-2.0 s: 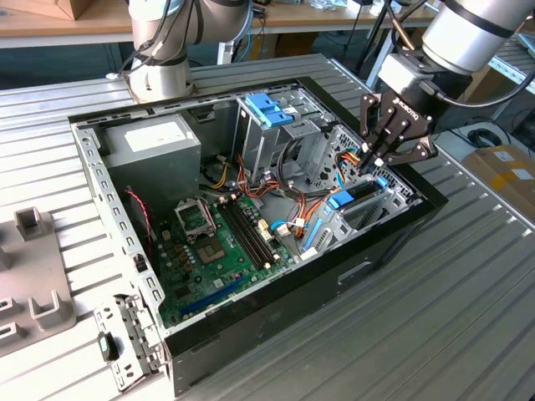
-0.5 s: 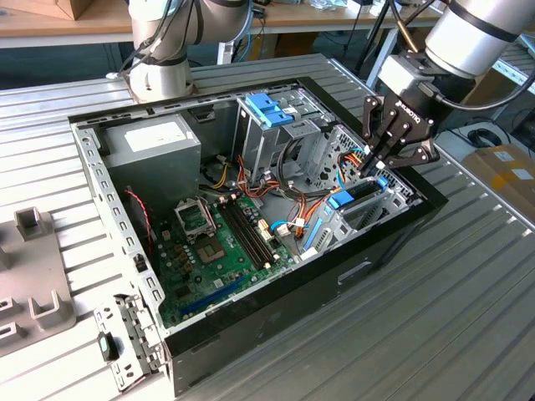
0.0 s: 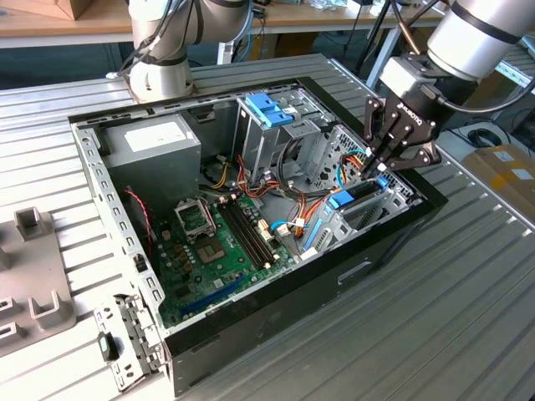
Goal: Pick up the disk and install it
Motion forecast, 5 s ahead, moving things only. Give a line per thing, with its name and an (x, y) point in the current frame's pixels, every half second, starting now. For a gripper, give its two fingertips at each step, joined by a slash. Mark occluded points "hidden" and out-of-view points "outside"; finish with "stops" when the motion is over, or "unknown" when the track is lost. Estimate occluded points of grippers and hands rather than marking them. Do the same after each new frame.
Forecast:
gripper: (369, 171)/(371, 174) (370, 172)/(372, 175) (371, 174)/(373, 177) (371, 175)/(374, 178) (371, 176)/(373, 179) (370, 177)/(372, 180) (369, 178)/(371, 181) (368, 179)/(371, 182) stops

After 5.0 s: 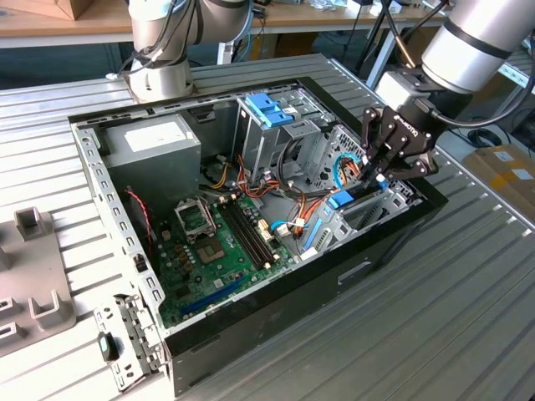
gripper: (366, 179)/(372, 186) (364, 176)/(374, 189) (367, 172)/(377, 185) (368, 169)/(379, 182) (369, 167)/(380, 180) (373, 171)/(377, 176) (381, 171)/(381, 171) (383, 170)/(383, 170) stops

